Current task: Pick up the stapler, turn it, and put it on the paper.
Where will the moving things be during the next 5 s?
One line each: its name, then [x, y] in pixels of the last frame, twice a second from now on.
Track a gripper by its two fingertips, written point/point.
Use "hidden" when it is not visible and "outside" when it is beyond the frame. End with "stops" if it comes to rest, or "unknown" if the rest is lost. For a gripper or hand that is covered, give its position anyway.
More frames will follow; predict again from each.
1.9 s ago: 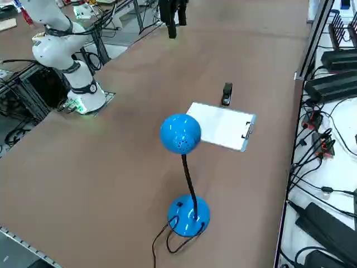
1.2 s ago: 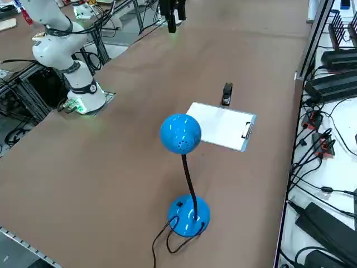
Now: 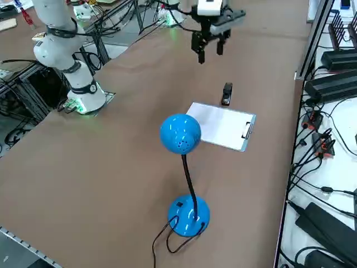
gripper: [201, 63]/[219, 54] [214, 66]/[235, 62] [218, 72]/[237, 75] [219, 75]/[237, 79] [223, 79]/[241, 81] [221, 84]/[239, 86] [220, 88]/[238, 90] [221, 90]/[236, 92] [225, 92]/[233, 93] [225, 89]/[233, 89] [218, 82]/[225, 80]

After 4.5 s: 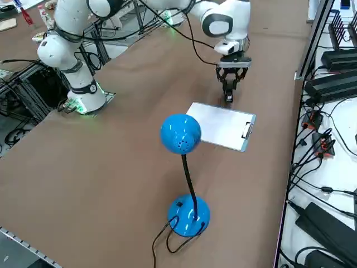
black stapler: [228, 92] [222, 95] [215, 98] [211, 102] [212, 106] [213, 110] [213, 113] [213, 115] [214, 117] stops
gripper: [225, 89]/[233, 89] [218, 82]/[225, 80] [209, 94]/[214, 90] [212, 103]/[215, 97] [213, 109]/[215, 102] [215, 115]/[217, 108] [215, 115]/[218, 108] [214, 116]/[217, 110] [217, 120]/[219, 114] [218, 121]/[220, 115] [218, 120]/[223, 108]

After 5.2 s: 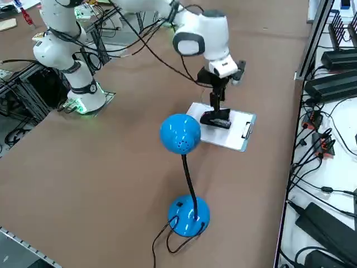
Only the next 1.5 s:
gripper: [217, 113]/[223, 100] [208, 76]/[216, 63] [192, 55]/[202, 42] [179, 35]/[191, 21]

